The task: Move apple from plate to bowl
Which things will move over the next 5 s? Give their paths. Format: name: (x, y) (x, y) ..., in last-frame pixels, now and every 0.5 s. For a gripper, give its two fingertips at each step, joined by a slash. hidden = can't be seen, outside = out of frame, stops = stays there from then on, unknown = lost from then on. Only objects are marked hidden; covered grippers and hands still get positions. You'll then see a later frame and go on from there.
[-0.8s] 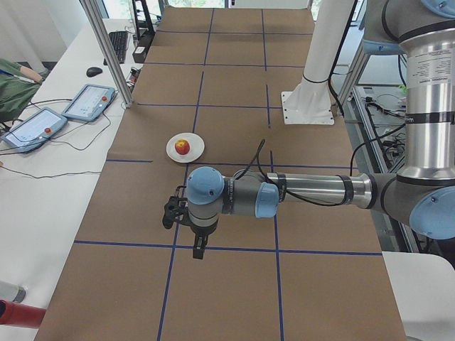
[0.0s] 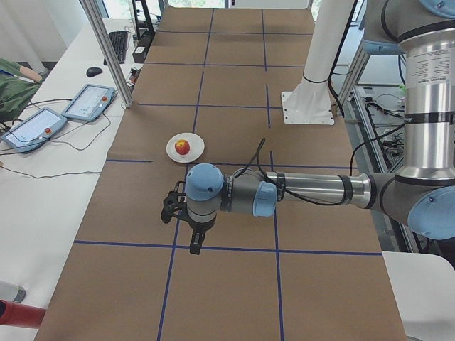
red-yellow apple: (182, 147) (182, 147) (182, 147) (182, 147) (182, 147) (182, 147) (181, 147) (179, 148) (190, 160) (202, 172) (213, 184)
robot gripper: (194, 254)/(198, 240) (188, 219)/(191, 208) (182, 185)/(185, 175) (176, 151)/(178, 144) (178, 152)/(180, 144) (180, 153)/(182, 145) (180, 154)/(182, 146) (176, 154)/(181, 146) (188, 166)/(191, 158) (201, 179)/(202, 170) (214, 191)/(213, 182)

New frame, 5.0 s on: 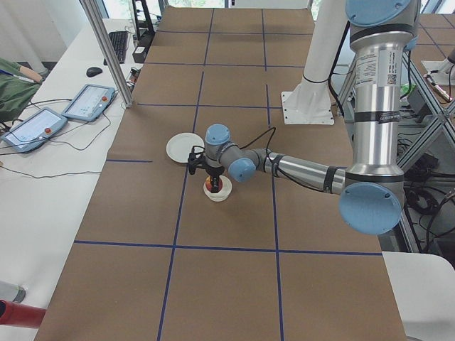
robot gripper: (215, 192)/(214, 183) (219, 193)/(218, 184) (219, 194)/(219, 184) (218, 194)/(219, 183) (197, 207)/(201, 195) (193, 229)/(197, 216) (195, 242)/(198, 229) (196, 244)/(198, 231) stops

